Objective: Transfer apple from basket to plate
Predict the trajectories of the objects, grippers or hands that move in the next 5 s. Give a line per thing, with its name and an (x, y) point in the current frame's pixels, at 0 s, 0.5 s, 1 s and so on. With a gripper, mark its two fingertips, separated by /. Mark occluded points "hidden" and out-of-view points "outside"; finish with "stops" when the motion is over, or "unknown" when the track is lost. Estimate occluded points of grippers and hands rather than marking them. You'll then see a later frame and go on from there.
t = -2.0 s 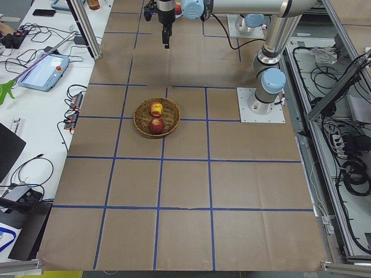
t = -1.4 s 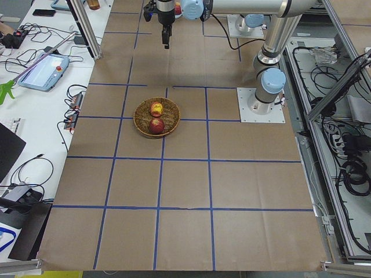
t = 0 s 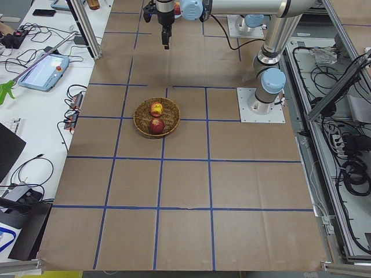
yellow-red apple: (157, 109) (157, 109) (157, 109) (157, 109) (157, 109) (157, 109) (157, 109) (159, 100) (163, 83) (167, 66) (169, 55)
robot's left gripper: (167, 49)/(169, 37) (167, 49)/(170, 37) (167, 51)/(170, 39) (162, 78)/(164, 66) (159, 101)/(160, 88) (155, 109)/(158, 96) (155, 115)/(158, 103) (156, 117)/(159, 105) (155, 104)/(157, 97) (166, 71)/(168, 65) (168, 57)/(170, 52)

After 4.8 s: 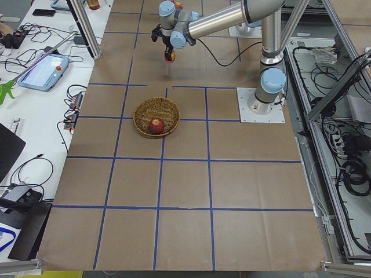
robot's left gripper: (170, 61)/(172, 55) (166, 56)/(168, 51) (165, 58)/(167, 53) (164, 59)/(168, 50) (158, 51)/(161, 41) (162, 48)/(165, 36) (181, 47)/(182, 35) (183, 50)/(184, 37) (182, 52)/(183, 39) (178, 53)/(179, 41) (177, 54)/(179, 41)
robot's right gripper: outside outside outside outside outside outside (173, 7)/outside (167, 32)/(168, 24) (164, 51)/(164, 42) (165, 58)/(165, 49) (166, 59)/(166, 51)

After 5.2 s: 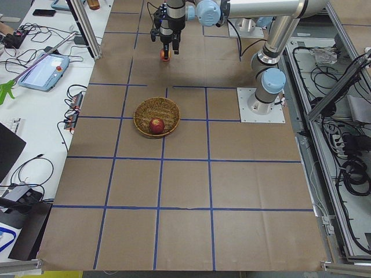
yellow-red apple: (165, 55) (163, 48) (160, 42) hidden hidden hidden hidden hidden hidden hidden hidden
robot's right gripper: (166, 59)/(166, 52) (164, 56)/(164, 51) (160, 39)/(160, 34) (162, 12)/(161, 7) outside outside (169, 1)/outside (171, 3)/outside (171, 1)/outside outside outside

